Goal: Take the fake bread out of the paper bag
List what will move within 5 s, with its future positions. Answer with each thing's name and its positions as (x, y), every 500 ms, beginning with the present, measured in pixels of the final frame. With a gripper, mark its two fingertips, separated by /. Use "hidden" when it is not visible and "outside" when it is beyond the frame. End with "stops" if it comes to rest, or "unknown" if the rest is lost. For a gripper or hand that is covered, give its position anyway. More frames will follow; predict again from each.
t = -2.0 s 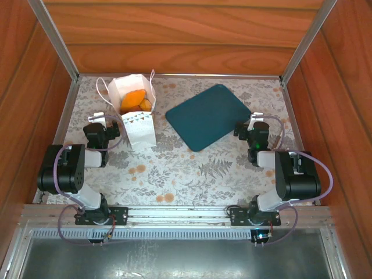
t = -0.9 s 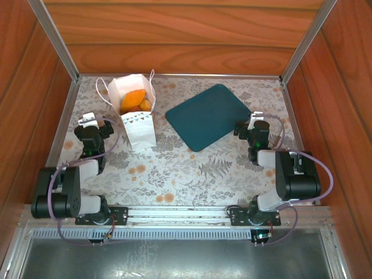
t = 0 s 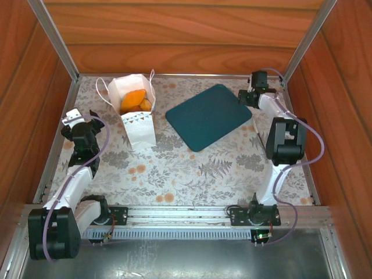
teal tray: (208, 117) (208, 117) (205, 119) (202, 121) (199, 123) (199, 125) (199, 128) (199, 130) stops
robot's right gripper: (241, 99)/(254, 101) (238, 100)/(250, 103) (235, 103)/(247, 106) (237, 110)/(245, 113) (236, 123)/(241, 124) (237, 134)/(241, 135) (238, 140)/(242, 142) (233, 148)/(240, 150) (233, 147)/(252, 152) (257, 144)/(277, 151) (258, 146)/(277, 153)

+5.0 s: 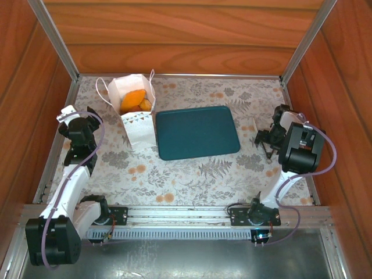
white-tipped tongs: (268, 138) (267, 132) (266, 126) (264, 119) (259, 120) (248, 111) (237, 109) (232, 110) (227, 111) stops
robot's left gripper: (67, 120)/(88, 108) (66, 117)/(87, 105) (67, 114)/(89, 102) (66, 113)/(87, 101) (65, 113)/(87, 101) (66, 113)/(87, 101) (69, 113)/(90, 101) (70, 113)/(90, 101) (62, 109)/(83, 95) (95, 104)/(114, 93) (100, 103)/(116, 94)
robot's right gripper: (258, 147)/(277, 154) (261, 142)/(271, 146) (258, 129)/(265, 132) (258, 127)/(263, 129) (254, 128)/(256, 129) (242, 115)/(245, 117) (230, 115)/(234, 118) (226, 116)/(229, 118) (224, 116)/(227, 118) stops

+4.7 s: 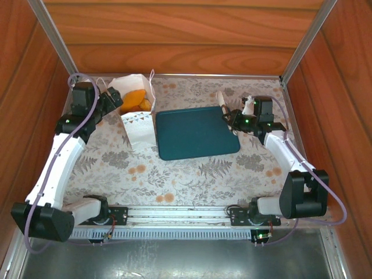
white paper bag: (135, 112) (135, 112) (135, 112) (132, 111) (134, 110) (138, 109) (143, 110) stops
white-tipped tongs: (226, 112) (226, 111) (227, 109) (227, 111) (224, 111) (218, 109) (203, 113) (180, 121) (172, 120) (166, 118) (162, 116)
fake croissant: (133, 99) (133, 99) (133, 99) (130, 100) (133, 100) (139, 101) (146, 103) (148, 105) stops
flat glazed fake pastry: (133, 109) (133, 109) (133, 109) (130, 110) (131, 111) (135, 113) (139, 116) hidden hidden hidden hidden
round orange fake bun: (145, 106) (145, 106) (145, 106) (142, 107) (139, 108) (138, 109) (139, 110) (142, 112) stops
robot's left gripper: (98, 104)/(118, 93) (101, 98)/(116, 91) (106, 100)/(117, 96) (111, 97)/(111, 97) (99, 85)/(99, 85) (122, 85)/(122, 86) (136, 88)/(136, 89) (139, 89)/(139, 89) stops
robot's right gripper: (222, 117)/(225, 119) (222, 116)/(225, 118) (223, 115)/(226, 117) (224, 116)/(227, 118) (222, 118)/(225, 119) (214, 120)/(216, 121) (202, 120)/(205, 121) (179, 131)/(183, 131) (175, 131)/(181, 129) (171, 128)/(178, 126) (167, 127)/(176, 123)

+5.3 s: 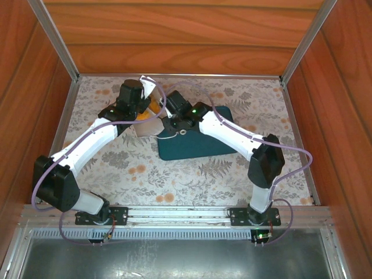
white-tipped tongs: (162, 114) (162, 113) (164, 113) (166, 114) (180, 118) (201, 124) (221, 128) (229, 129) (226, 130) stops
fake croissant: (151, 104) (151, 104) (153, 102) (155, 101) (168, 101) (186, 102) (209, 105) (226, 112) (224, 117) hidden hidden
robot's right gripper: (165, 125)/(174, 121) (166, 124)/(175, 120) (167, 123)/(172, 120) (169, 122)/(174, 119) (177, 126)/(182, 123) (196, 131)/(202, 128) (226, 136)/(232, 134) (235, 140)/(241, 139) (232, 138)/(237, 137) (228, 138)/(235, 136) (222, 141)/(231, 138)

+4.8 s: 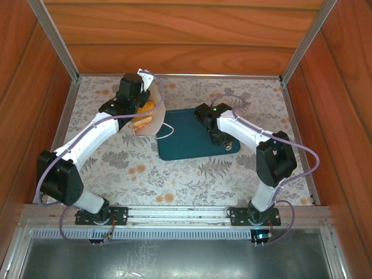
white-tipped tongs: (224, 131) (223, 128) (223, 125) (203, 125) (184, 125) (169, 127) (158, 130) (155, 128) (152, 131) (150, 131) (148, 131)
robot's right gripper: (225, 140)/(234, 138) (219, 142)/(228, 139) (220, 135)/(229, 133) (203, 131)/(211, 130) (181, 136)/(187, 133) (172, 134)/(178, 129) (169, 137)/(174, 128) (171, 134)/(175, 125) (168, 137)/(170, 127) (166, 134)/(168, 125) (165, 134)/(166, 128)

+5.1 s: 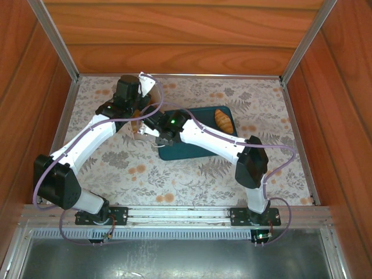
white-tipped tongs: (148, 131) (155, 130) (163, 128) (168, 127) (163, 126) (163, 124) (170, 123) (179, 123) (194, 123) (210, 123) (220, 126)
flat glazed fake pastry: (140, 126) (142, 122) (145, 118) (146, 115) (146, 115) (147, 114) (151, 111) (157, 107) (169, 102) (190, 99) (204, 104)
round orange fake bun: (142, 112) (142, 114) (142, 116) (142, 117) (141, 117) (142, 117) (143, 116) (146, 115) (148, 112) stops
robot's right gripper: (165, 134)/(166, 127) (170, 131)/(172, 125) (177, 132)/(179, 127) (182, 130)/(184, 125) (177, 124)/(179, 119) (175, 122)/(176, 117) (181, 117)/(182, 112) (192, 121)/(193, 116) (204, 123)/(207, 118) (226, 125)/(232, 121) (221, 136)/(226, 136)

